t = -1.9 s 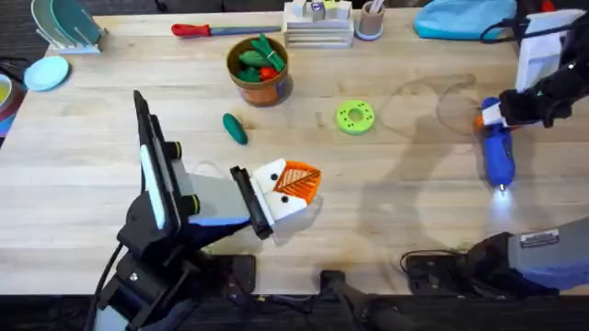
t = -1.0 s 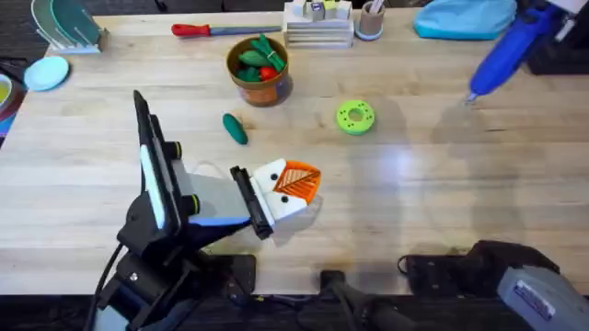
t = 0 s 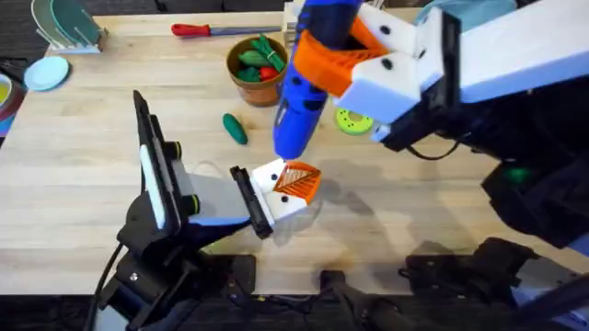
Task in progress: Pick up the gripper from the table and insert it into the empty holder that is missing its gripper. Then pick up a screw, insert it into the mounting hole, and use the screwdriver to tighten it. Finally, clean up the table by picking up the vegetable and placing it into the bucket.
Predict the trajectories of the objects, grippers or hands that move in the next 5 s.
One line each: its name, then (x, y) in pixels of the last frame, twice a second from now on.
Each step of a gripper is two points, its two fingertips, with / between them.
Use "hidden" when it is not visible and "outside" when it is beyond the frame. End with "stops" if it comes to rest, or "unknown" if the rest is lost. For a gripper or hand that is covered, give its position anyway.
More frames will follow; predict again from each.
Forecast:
blue electric screwdriver: (312, 70) (293, 80) (291, 82) (289, 84) (310, 78) (367, 60) (411, 46) hidden hidden hidden (421, 92)
left gripper: (319, 170)/(321, 173) (319, 170)/(321, 173) (319, 170)/(321, 173) (319, 170)/(321, 173) (319, 170)/(321, 173) (319, 170)/(321, 173) (319, 170)/(321, 173) (319, 170)/(321, 173) (319, 170)/(321, 173) (319, 170)/(321, 173) (312, 159)/(327, 183)
right gripper: (294, 52)/(337, 23) (270, 76)/(311, 44) (269, 78)/(309, 46) (268, 80)/(307, 48) (290, 74)/(327, 45) (347, 56)/(382, 33) (396, 51)/(426, 31) (414, 94)/(425, 74) (411, 103)/(415, 83) (398, 119)/(422, 66) (401, 79)/(456, 45)

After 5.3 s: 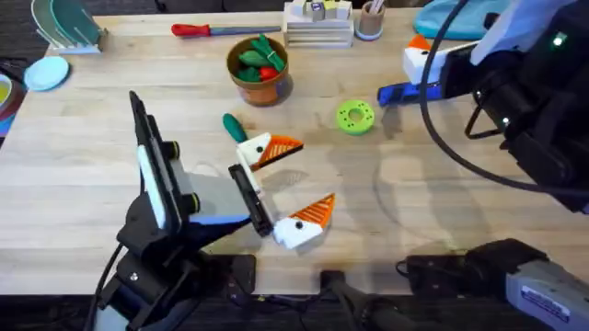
dark green toy cucumber: (235, 129) (235, 129) hidden (235, 129) (235, 129) (235, 129) (232, 130) (225, 141) (239, 110) (252, 79) (256, 69)
left gripper: (303, 144)/(334, 193) (259, 131)/(304, 157) (164, 85)/(233, 97) (186, 97)/(250, 97) (195, 134)/(250, 113) (207, 139)/(255, 120) (218, 135)/(242, 126) (219, 143)/(239, 137) (222, 115)/(252, 101) (226, 87)/(265, 64) (212, 62)/(262, 35)
right gripper: (412, 36)/(482, 22) (379, 43)/(446, 25) (379, 44)/(445, 25) (379, 44)/(445, 25) (379, 44)/(445, 25) (379, 44)/(445, 25) (379, 44)/(445, 25) (379, 44)/(445, 25) (379, 44)/(445, 25) (379, 44)/(445, 26) (380, 51)/(445, 31)

